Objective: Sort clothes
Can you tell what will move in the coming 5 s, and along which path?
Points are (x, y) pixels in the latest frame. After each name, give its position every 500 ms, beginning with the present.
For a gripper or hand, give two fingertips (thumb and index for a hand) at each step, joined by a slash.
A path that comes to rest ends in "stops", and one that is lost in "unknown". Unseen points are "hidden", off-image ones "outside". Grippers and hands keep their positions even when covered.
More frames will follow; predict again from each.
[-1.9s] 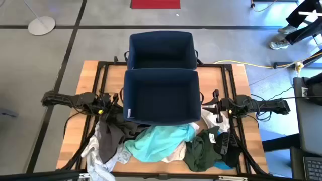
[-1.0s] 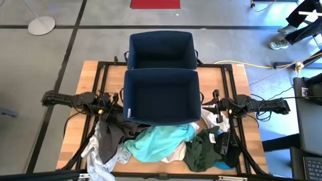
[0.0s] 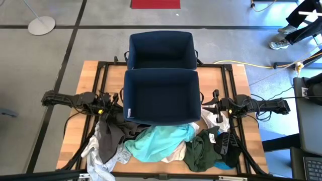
robot's right gripper: (202, 108)/(202, 105) (202, 108)/(202, 105) (203, 105)/(203, 103) (212, 104)/(211, 102) (209, 111)/(209, 109) (208, 126)/(208, 124) (208, 142)/(209, 140) (203, 143)/(204, 140) (207, 142)/(211, 134) (202, 146)/(207, 137) (201, 145)/(205, 136)

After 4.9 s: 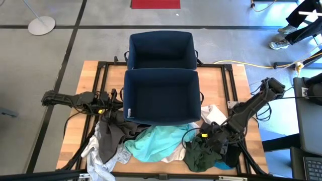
dark green garment: (202, 150) (202, 150) (202, 151) (202, 151) (202, 150) (197, 144) (188, 129) stops
black garment: (228, 148) (228, 149) (228, 149) (228, 150) (227, 150) (220, 149) (206, 142) stops
robot's left gripper: (127, 105)/(127, 105) (127, 104)/(127, 104) (127, 104)/(127, 104) (127, 104)/(127, 104) (127, 103)/(127, 103) (127, 103)/(127, 103) (127, 103)/(127, 103) (120, 97)/(120, 97) (125, 98)/(125, 98) (113, 88)/(113, 88) (129, 87)/(128, 92)
robot's right gripper: (200, 146)/(204, 137) (201, 144)/(205, 135) (202, 142)/(203, 139) (205, 141)/(205, 141) (201, 144)/(201, 143) (197, 135)/(197, 134) (192, 119)/(192, 118) stops

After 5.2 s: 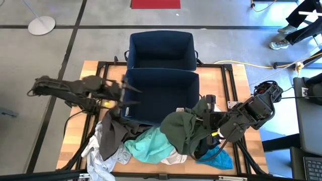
dark green garment: (185, 129) (184, 127) (185, 128) (185, 128) (185, 128) (188, 122) (186, 96) (176, 83) (144, 75) (157, 95) (158, 100)
robot's left gripper: (142, 93)/(140, 103) (171, 105)/(167, 118) (184, 109)/(181, 121) (188, 114)/(185, 124) (186, 117)/(186, 117) (184, 109)/(184, 109) (178, 78)/(178, 78) (162, 65)/(163, 65) (140, 59)/(140, 60) (159, 81)/(159, 81) (162, 95)/(162, 95)
robot's right gripper: (191, 118)/(191, 117) (191, 116)/(191, 115) (190, 117)/(190, 117) (188, 118)/(188, 117) (193, 125)/(193, 118) (210, 136)/(210, 126) (212, 140)/(212, 130) (210, 139)/(211, 130) (209, 138)/(210, 128) (208, 138)/(209, 128) (202, 142)/(204, 133)

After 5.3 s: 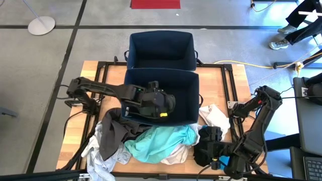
turquoise garment: (158, 143) (158, 143) (158, 143) (158, 143) (158, 142) (158, 142) (158, 143) (159, 144) (161, 144) (166, 142) (171, 141)
robot's left gripper: (165, 98)/(165, 99) (165, 95)/(165, 98) (158, 93)/(159, 102) (143, 108)/(144, 117) (134, 128)/(135, 137) (133, 134)/(135, 143) (134, 132)/(136, 141) stops
robot's right gripper: (199, 149)/(200, 140) (197, 148)/(198, 140) (193, 145)/(194, 137) (184, 149)/(185, 136) (178, 142)/(180, 130) (177, 140)/(178, 132) (177, 138)/(177, 137) (176, 137)/(176, 136) (175, 128)/(175, 127) (173, 105)/(174, 104) (173, 115)/(173, 114)

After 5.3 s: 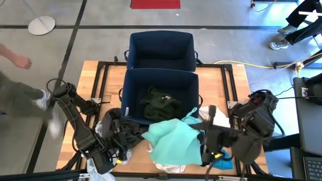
turquoise garment: (174, 140) (166, 110) (161, 98) (159, 98) stops
small pale grey cloth: hidden (191, 115) hidden hidden hidden hidden (183, 96) stops
robot's right gripper: (183, 126)/(183, 125) (178, 85)/(179, 84) (176, 49)/(177, 47) (166, 69)/(166, 67) (165, 88)/(165, 87) (164, 93)/(164, 92) (165, 97)/(166, 89) (173, 117)/(173, 106) (191, 154)/(190, 142) (192, 159)/(192, 148) (181, 153)/(182, 143)

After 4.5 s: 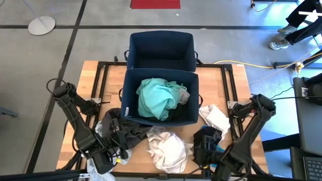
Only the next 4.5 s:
cream white garment: (169, 151) (168, 151) (166, 150) (164, 150) (163, 150) (162, 149) (162, 149) (159, 150) (159, 152) (156, 150)
human hand: outside outside outside (48, 112)/(51, 117) (71, 44)/(76, 48) (77, 15)/(79, 21) outside outside outside outside
robot's left gripper: (135, 128)/(137, 137) (134, 135)/(135, 145) (139, 147)/(140, 156) (148, 143)/(149, 151) (152, 138)/(154, 146) (155, 139)/(156, 147) (155, 139)/(156, 147) (149, 141)/(150, 150) (139, 131)/(141, 139) (134, 131)/(137, 139)
robot's right gripper: (192, 159)/(192, 148) (181, 153)/(182, 143) (175, 152)/(176, 140) (171, 155)/(172, 142) (162, 154)/(164, 142) (159, 147)/(161, 138) (160, 142)/(160, 141) (165, 148)/(165, 147) (166, 150)/(166, 149) (165, 145)/(166, 143)

